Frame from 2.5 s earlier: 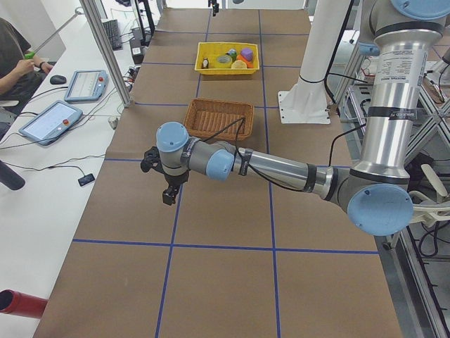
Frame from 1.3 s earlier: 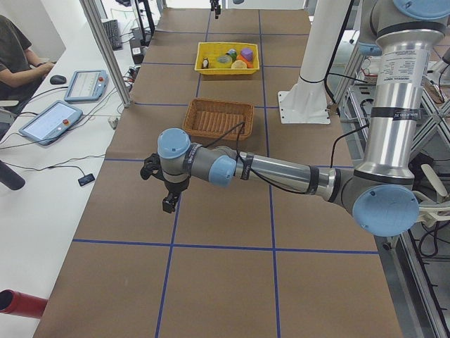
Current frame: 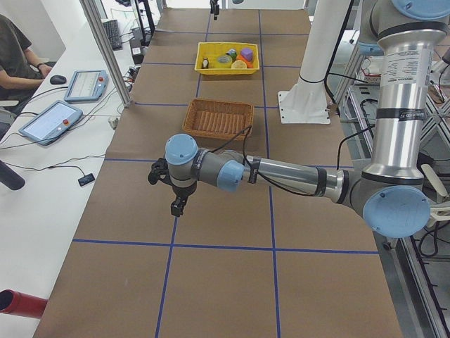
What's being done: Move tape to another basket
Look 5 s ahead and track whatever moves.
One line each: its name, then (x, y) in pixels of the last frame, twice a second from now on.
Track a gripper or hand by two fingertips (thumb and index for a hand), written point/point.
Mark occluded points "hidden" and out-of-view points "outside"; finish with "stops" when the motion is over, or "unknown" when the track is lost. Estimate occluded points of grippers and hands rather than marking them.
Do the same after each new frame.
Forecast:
yellow tape roll: (224, 61) (224, 61) (224, 61) (224, 61) (224, 61) (224, 61) (224, 61) (219, 51) (217, 51) (216, 51) (218, 54)
hand on the left: (44, 75)/(46, 76) (44, 77)/(46, 78) (46, 75)/(48, 77) (48, 71)/(52, 72) (50, 68)/(54, 68) (50, 68)/(54, 67) (50, 68)/(54, 67) (48, 74)/(51, 75) stops
hand on the right: (51, 68)/(49, 73) (52, 67)/(51, 72) (52, 66)/(52, 70) (52, 65)/(54, 68) stops
robot's left gripper: (180, 213)/(191, 192) (182, 216)/(193, 195) (185, 218)/(195, 197) (184, 218)/(194, 197) (184, 219)/(194, 197) (185, 218)/(193, 197) (185, 218)/(193, 196) (186, 207)/(193, 185) (187, 180)/(191, 157) (188, 156)/(191, 134) (186, 141)/(189, 120)
robot's right gripper: (216, 23)/(213, 17) (214, 25)/(211, 20) (211, 37)/(209, 32) (216, 53)/(212, 48) (222, 60)/(216, 54) (224, 63)/(218, 58) (221, 61)/(220, 59) (218, 52)/(217, 51) (218, 49)/(217, 49) (217, 51)/(217, 51) (219, 57)/(220, 57)

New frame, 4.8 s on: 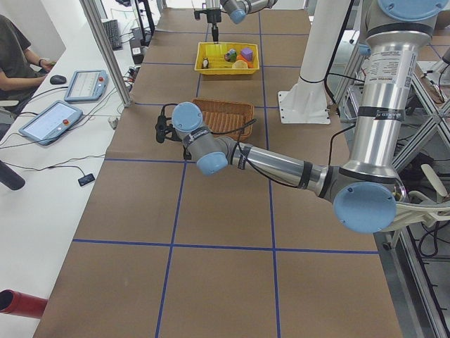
yellow tape roll: (215, 51) (223, 58) (230, 56) (232, 54) (232, 52) (235, 52) stops
hand on the right: (53, 62)/(56, 66) (53, 62)/(56, 66) (53, 62)/(56, 66) (53, 62)/(56, 66) (53, 62)/(56, 66) (53, 62)/(56, 66) (53, 62)/(56, 66) (51, 58)/(56, 62) (47, 53)/(58, 56) (49, 55)/(57, 58) (51, 58)/(57, 60)
robot's left gripper: (188, 147)/(190, 125) (188, 135)/(190, 113) (201, 110)/(198, 89) (216, 85)/(211, 66) (228, 65)/(222, 46) (234, 58)/(227, 40) (234, 56)/(228, 38) (235, 55)/(229, 37) (237, 51)/(231, 34) (236, 44)/(233, 38) (235, 43)/(234, 39)
robot's right gripper: (217, 53)/(218, 53) (224, 60)/(224, 61) (232, 62)/(233, 63) (235, 58)/(236, 61) (233, 60)/(234, 63) (236, 60)/(238, 63) (240, 61)/(242, 64) (243, 61)/(245, 64) (242, 60)/(244, 63) (242, 59)/(244, 63) (238, 55)/(244, 65)

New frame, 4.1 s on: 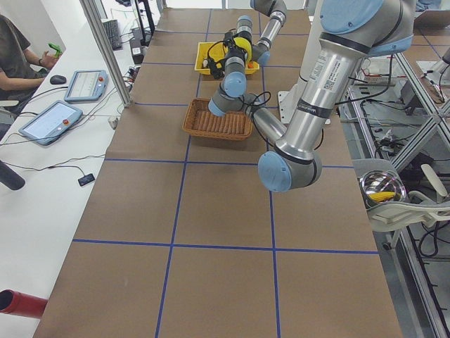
yellow tape roll: (239, 51) (238, 52) (237, 54) (234, 57) (224, 72) (213, 88) (213, 98) (215, 106) (216, 113) (217, 117) (219, 119)
hand on the right: (47, 52)/(58, 56) (49, 55)/(57, 58) (51, 58)/(57, 60) (53, 60)/(56, 62) (51, 55)/(58, 57) (50, 50)/(59, 52) (54, 46)/(62, 48) (59, 45)/(65, 46) (61, 48)/(66, 49) (59, 49)/(64, 50) (57, 53)/(62, 53)
robot's left gripper: (237, 51)/(231, 34) (235, 44)/(233, 38) (235, 44)/(233, 39) (232, 50)/(231, 46) (226, 68)/(226, 63) (216, 79)/(216, 75) (214, 91)/(214, 87) (216, 99)/(216, 95) (216, 107)/(216, 104) (218, 112)/(218, 109) (220, 115)/(221, 112)
robot's right gripper: (242, 60)/(244, 63) (242, 59)/(244, 63) (238, 54)/(244, 65) (233, 46)/(241, 61) (228, 44)/(230, 57) (219, 45)/(217, 51) (211, 39)/(209, 40) (207, 33)/(204, 30) (210, 30)/(206, 24) stops

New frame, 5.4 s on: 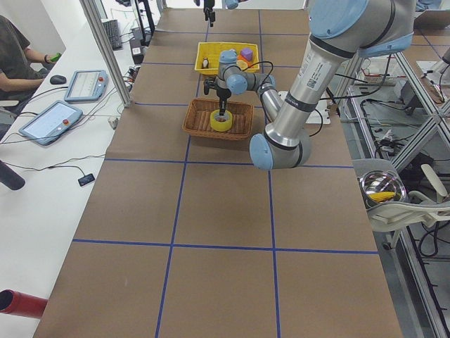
robot's left gripper: (221, 116)/(221, 113) (222, 117)/(223, 115) (222, 118)/(223, 114) (215, 113)/(217, 102) (191, 131)/(198, 119) (166, 180)/(178, 165) (164, 218)/(174, 196) (166, 230)/(175, 207) (169, 242)/(178, 219) (176, 239)/(184, 216) (176, 239)/(184, 215)
robot's right gripper: (213, 29)/(208, 24) (213, 29)/(208, 24) (213, 29)/(208, 24) (213, 29)/(208, 23) (213, 25)/(209, 19) (214, 20)/(211, 14) (217, 18)/(214, 12) stops

